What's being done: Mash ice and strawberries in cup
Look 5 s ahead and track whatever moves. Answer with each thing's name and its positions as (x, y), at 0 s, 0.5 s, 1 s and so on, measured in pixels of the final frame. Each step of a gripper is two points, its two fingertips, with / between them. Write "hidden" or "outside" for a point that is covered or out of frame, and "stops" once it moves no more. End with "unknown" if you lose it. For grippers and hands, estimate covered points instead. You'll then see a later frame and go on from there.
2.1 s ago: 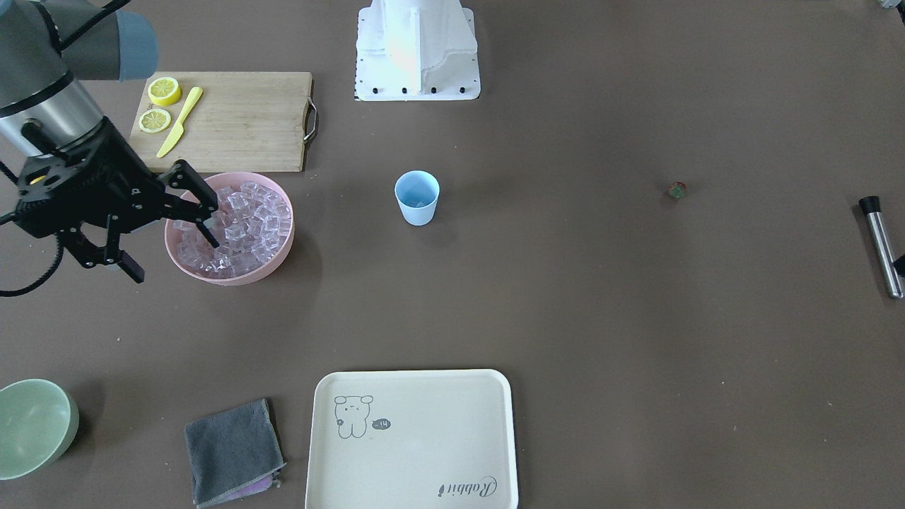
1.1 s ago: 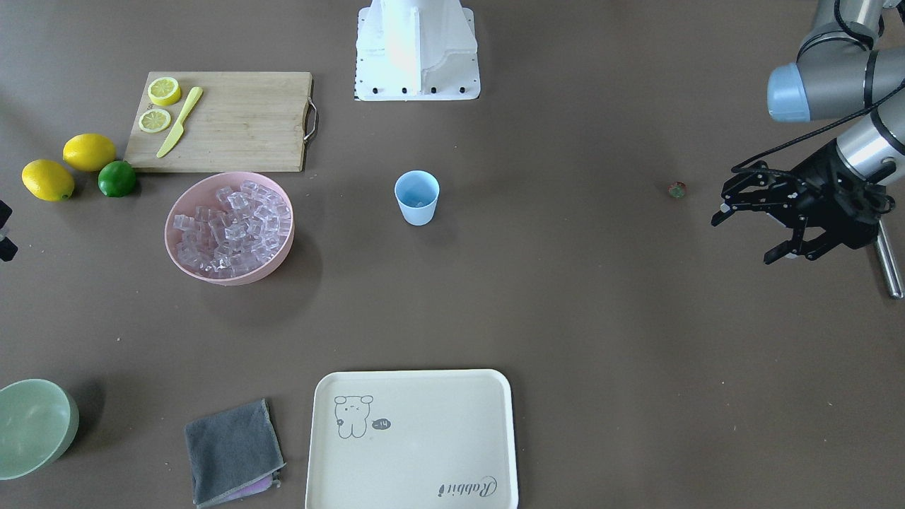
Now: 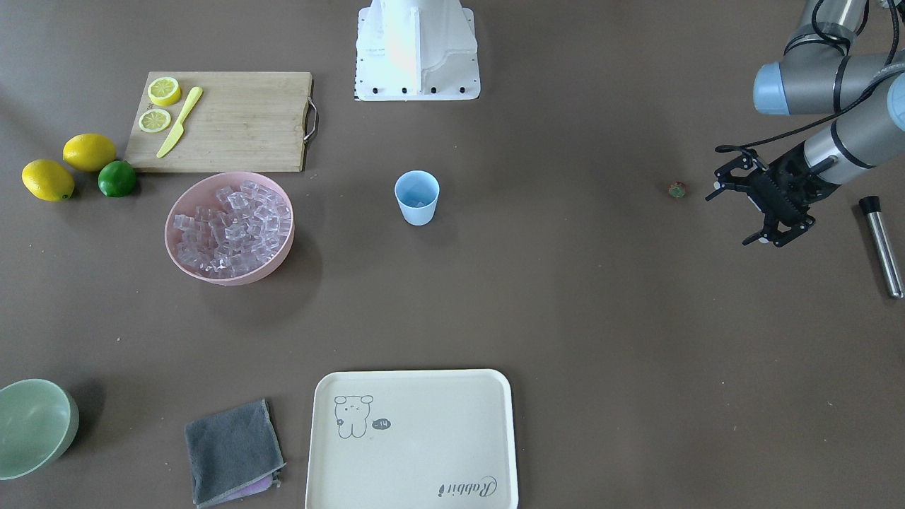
strawberry: (677, 189) (677, 189) (677, 189) (677, 189) (677, 189) (677, 189) (677, 188) (653, 197) (623, 207) (588, 211) (550, 208)
robot's left gripper: (742, 240)/(709, 199) (713, 234)/(685, 194) (712, 217)/(689, 178) (698, 206)/(679, 167) (685, 201)/(670, 167) (677, 196)/(667, 171) (680, 192)/(673, 178) (663, 209)/(656, 194) (629, 222)/(621, 205) (587, 227)/(577, 209) (559, 228)/(549, 210)

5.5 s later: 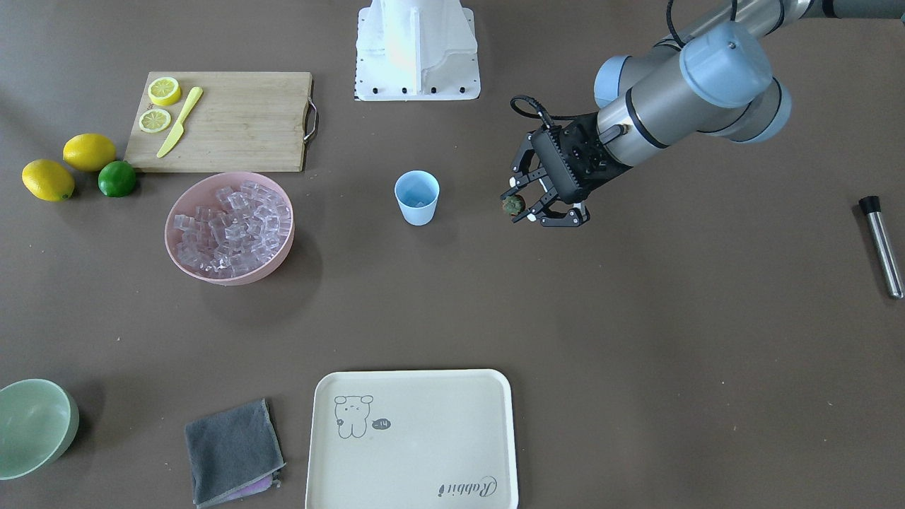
strawberry: (512, 205) (464, 192) (429, 185) (422, 188) (422, 185) (417, 187) (413, 191) stops
robot's left gripper: (513, 219)/(503, 200) (457, 206)/(447, 188) (429, 197)/(420, 180) (421, 198)/(412, 182) (422, 195)/(413, 179) (421, 190)/(410, 172) (422, 192)/(405, 164) (458, 215)/(436, 180) (610, 269)/(569, 222) (787, 308)/(736, 271) outside/(887, 290)

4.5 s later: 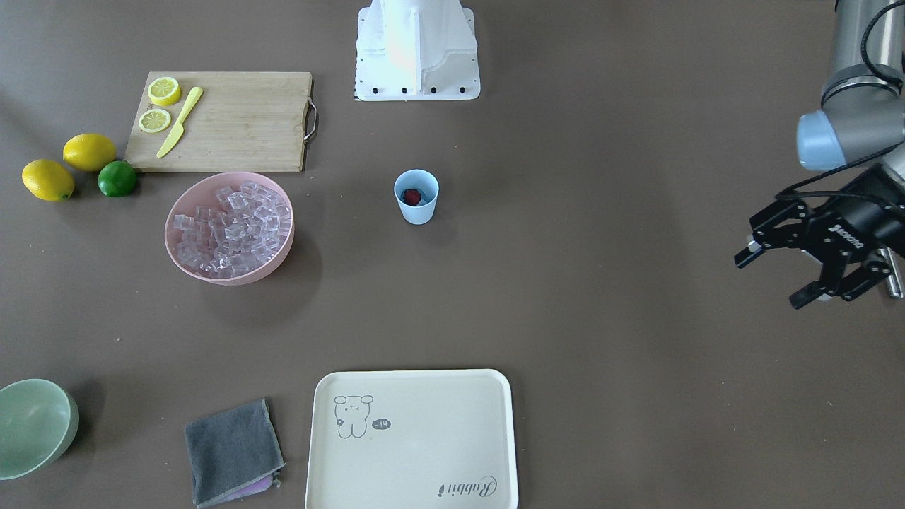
robot's left gripper: (789, 308)/(739, 271) outside/(888, 290) outside outside outside outside outside outside/(886, 279) outside/(879, 276) outside/(878, 277) outside/(878, 280)

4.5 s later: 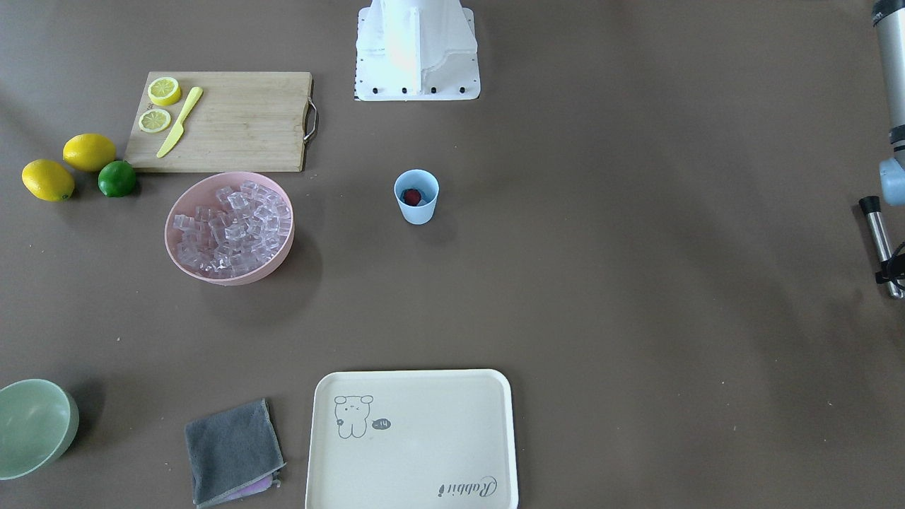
steel muddler with black tip: (882, 247) (882, 247) (882, 247) (882, 247) (889, 251) (900, 257) hidden hidden (848, 277) (708, 266) (571, 244)
robot's left gripper: outside/(878, 277) outside/(878, 280) outside/(882, 281) outside/(884, 282) outside/(883, 282) outside/(896, 288) outside outside outside (794, 344)/(774, 328) (580, 260)/(563, 241)

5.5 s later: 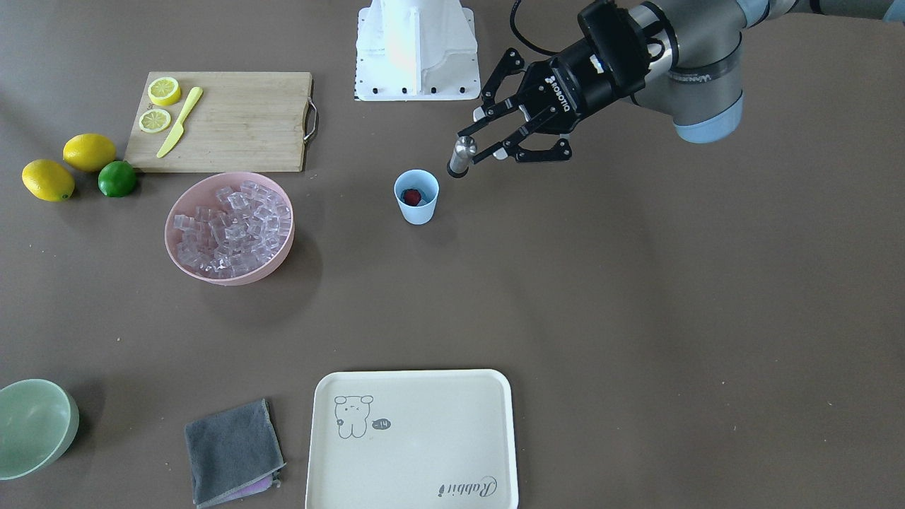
steel muddler with black tip: (461, 157) (449, 151) (436, 145) (424, 139) (425, 148) (428, 158) (429, 164) (426, 163) (422, 167) (419, 171) (415, 178)
robot's left gripper: (466, 166)/(455, 146) (435, 152)/(427, 133) (422, 148)/(415, 129) (421, 146)/(414, 127) (425, 144)/(419, 125) (432, 163)/(425, 144) (431, 165)/(424, 146) (427, 164)/(420, 146) (423, 164)/(416, 146) (419, 172)/(411, 154) (414, 181)/(407, 163)

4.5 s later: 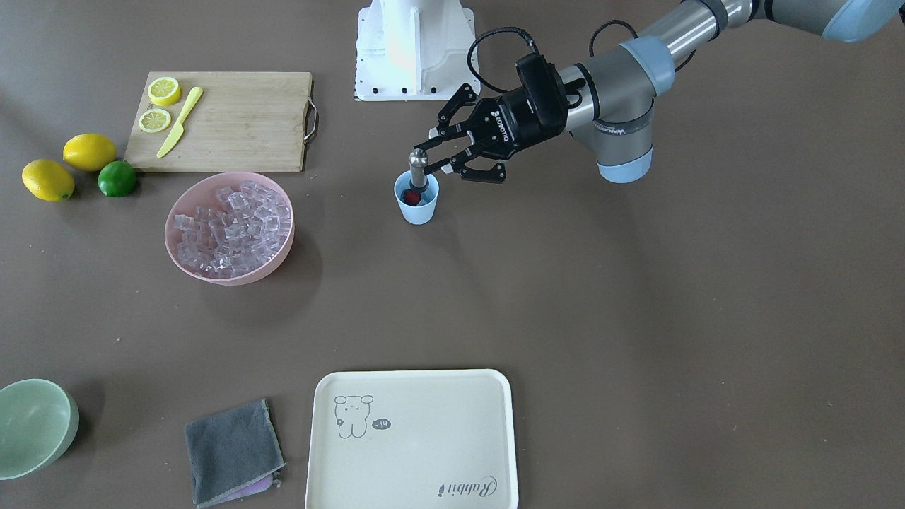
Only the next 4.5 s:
steel muddler with black tip: (419, 171) (415, 179) (413, 184) stops
robot's left gripper: (419, 173)/(411, 154) (414, 181)/(407, 163) (413, 190)/(405, 172) (414, 188)/(406, 170) (412, 185)/(405, 167) (413, 189)/(405, 171) stops

